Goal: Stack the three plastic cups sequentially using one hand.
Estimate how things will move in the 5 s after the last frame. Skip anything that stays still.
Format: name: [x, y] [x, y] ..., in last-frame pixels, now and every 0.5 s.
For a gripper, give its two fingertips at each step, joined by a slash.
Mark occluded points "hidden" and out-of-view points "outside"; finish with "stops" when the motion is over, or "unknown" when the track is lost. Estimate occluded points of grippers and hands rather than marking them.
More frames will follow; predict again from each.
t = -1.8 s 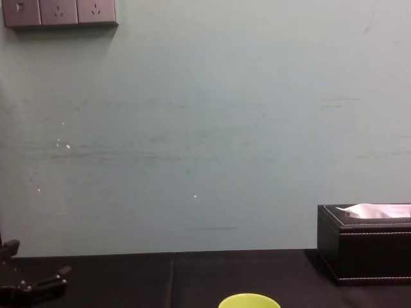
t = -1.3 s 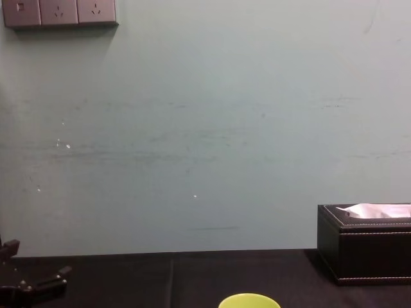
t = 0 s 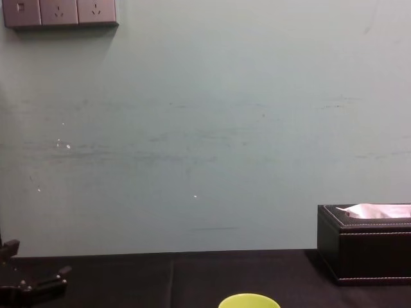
purple plastic cup: hidden hidden hidden [390, 295] [350, 257] [290, 241] [262, 252] [258, 259] [254, 266] [250, 273] [250, 287]
right gripper: outside outside outside outside [319, 253]/[357, 239] [259, 235]/[298, 224] [231, 246]/[271, 234] [228, 258]/[267, 244] [224, 269]/[263, 254] [220, 280]/[259, 264] [218, 281]/[263, 262]

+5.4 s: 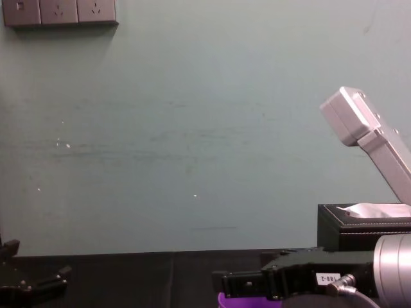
right gripper: [216, 281]/[265, 261] [234, 247]/[283, 230] [311, 286]/[356, 261] outside outside outside outside outside outside outside outside

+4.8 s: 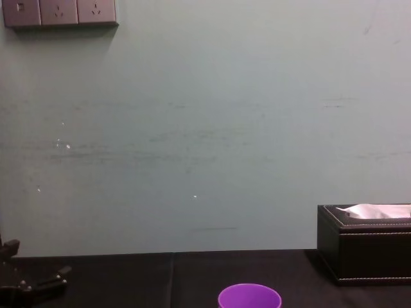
blue plastic cup: hidden hidden hidden hidden hidden [304, 304] [282, 261] [264, 228] [257, 236] [254, 246] [252, 249]
right gripper: outside outside outside outside outside outside outside [230, 231]/[279, 208] [226, 238]/[272, 216] [223, 248]/[268, 225] [221, 252]/[266, 229]

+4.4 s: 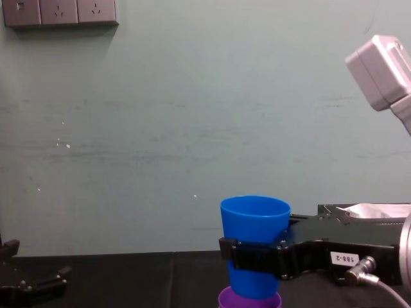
blue plastic cup: [254, 245] [252, 249] [250, 252] [247, 256] [243, 263] [247, 267] [248, 278] [249, 289] [250, 293] stops
right gripper: [223, 248]/[268, 225] [222, 251]/[266, 228] [220, 255]/[264, 231] [217, 259]/[261, 235] [214, 267]/[258, 243] [218, 275]/[262, 250] [218, 281]/[264, 254] [218, 286]/[267, 258] [230, 277]/[281, 251] [288, 262]/[348, 245] [317, 289]/[376, 271]

